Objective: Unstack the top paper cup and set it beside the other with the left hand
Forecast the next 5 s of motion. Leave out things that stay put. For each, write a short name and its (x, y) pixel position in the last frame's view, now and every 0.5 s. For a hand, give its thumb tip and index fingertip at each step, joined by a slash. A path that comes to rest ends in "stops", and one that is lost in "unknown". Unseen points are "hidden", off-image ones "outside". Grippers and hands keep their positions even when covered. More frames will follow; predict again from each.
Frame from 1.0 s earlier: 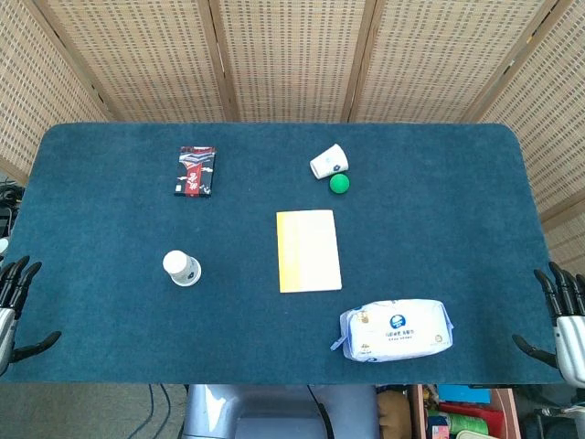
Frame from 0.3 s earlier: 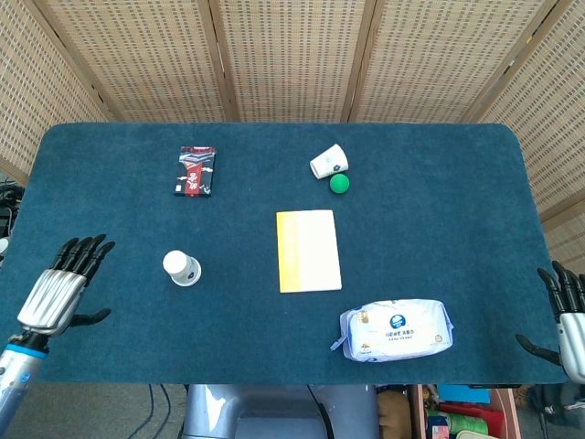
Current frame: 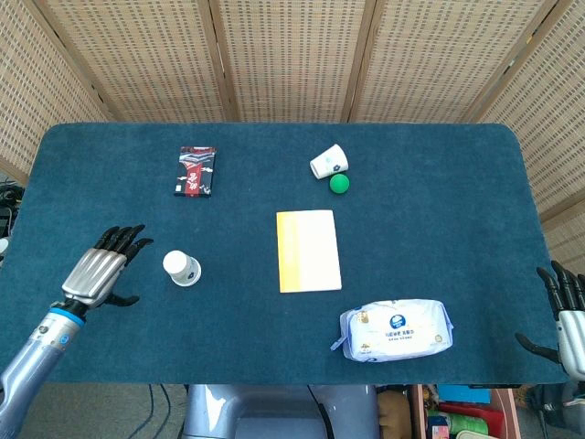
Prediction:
white paper cup: (182, 268) (182, 268) (182, 268) (182, 268) (182, 267) (179, 265) (175, 268) (166, 268) (144, 259) (148, 266) (151, 273)
left robot hand: (138, 298)/(152, 241) (165, 284)/(176, 244) (170, 274)/(178, 242) (169, 276)/(177, 245) (171, 275)/(177, 248) (168, 274)/(174, 246) (163, 276)/(169, 247) (153, 276)/(160, 247) (126, 269)/(131, 238) (112, 281)/(111, 239) (99, 293)/(92, 240)

